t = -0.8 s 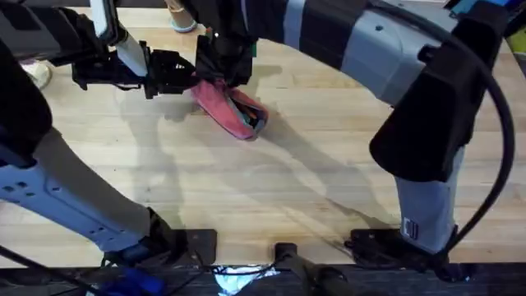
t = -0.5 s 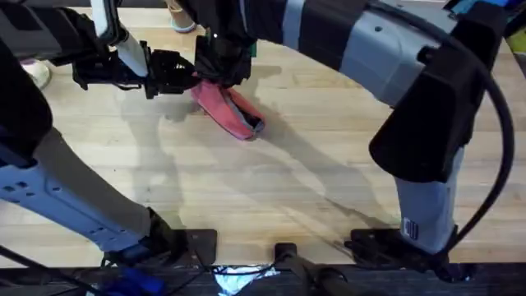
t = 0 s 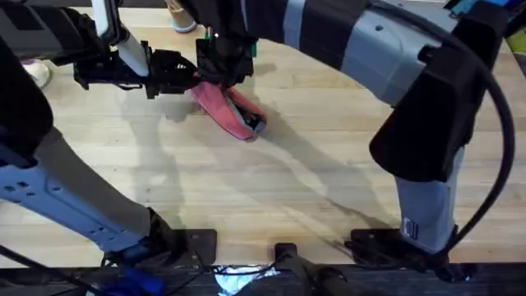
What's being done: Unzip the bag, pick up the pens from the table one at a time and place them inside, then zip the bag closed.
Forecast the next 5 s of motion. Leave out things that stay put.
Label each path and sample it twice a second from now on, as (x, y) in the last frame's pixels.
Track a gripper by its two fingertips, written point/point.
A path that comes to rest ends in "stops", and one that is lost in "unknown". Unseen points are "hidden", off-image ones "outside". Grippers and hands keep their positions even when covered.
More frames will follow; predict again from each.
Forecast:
pink zippered pencil pouch: (228, 108) (233, 107) (238, 107) (240, 106) (243, 107) (245, 106) (249, 103) (248, 103) (246, 104) stops
robot's left gripper: (201, 75)/(201, 75) (205, 73)/(205, 73) (208, 73)/(208, 73) (210, 71)/(210, 71) (213, 71)/(213, 71) (214, 71)/(214, 71) (216, 70)/(216, 70) (213, 72)/(213, 72) (212, 75)/(212, 75) (211, 76)/(211, 76) (202, 74)/(202, 74)
robot's right gripper: (223, 82)/(223, 82) (229, 80)/(230, 80) (235, 81)/(235, 81) (239, 81)/(239, 80) (245, 84)/(245, 84) (246, 84)/(246, 84) (261, 87)/(261, 87) (274, 95)/(274, 95) (293, 121)/(293, 121) (291, 130)/(292, 130) (289, 136)/(313, 117)

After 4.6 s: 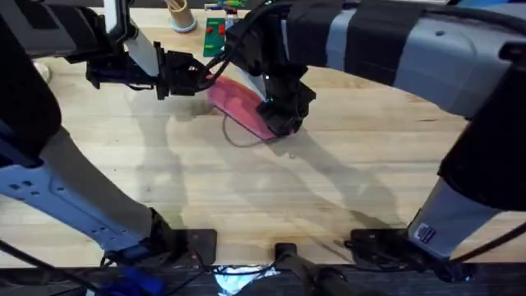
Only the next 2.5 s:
pink zippered pencil pouch: (246, 107) (241, 105) (237, 102) stops
robot's left gripper: (211, 76)/(211, 76) (199, 74)/(199, 74) (199, 74)/(199, 74) (195, 56)/(204, 90) (190, 57)/(199, 92) (162, 50)/(179, 94)
robot's right gripper: (291, 131)/(291, 130) (286, 134)/(320, 108) (282, 115)/(322, 88) (279, 111)/(318, 85) (273, 102)/(315, 78) (286, 72)/(336, 48)

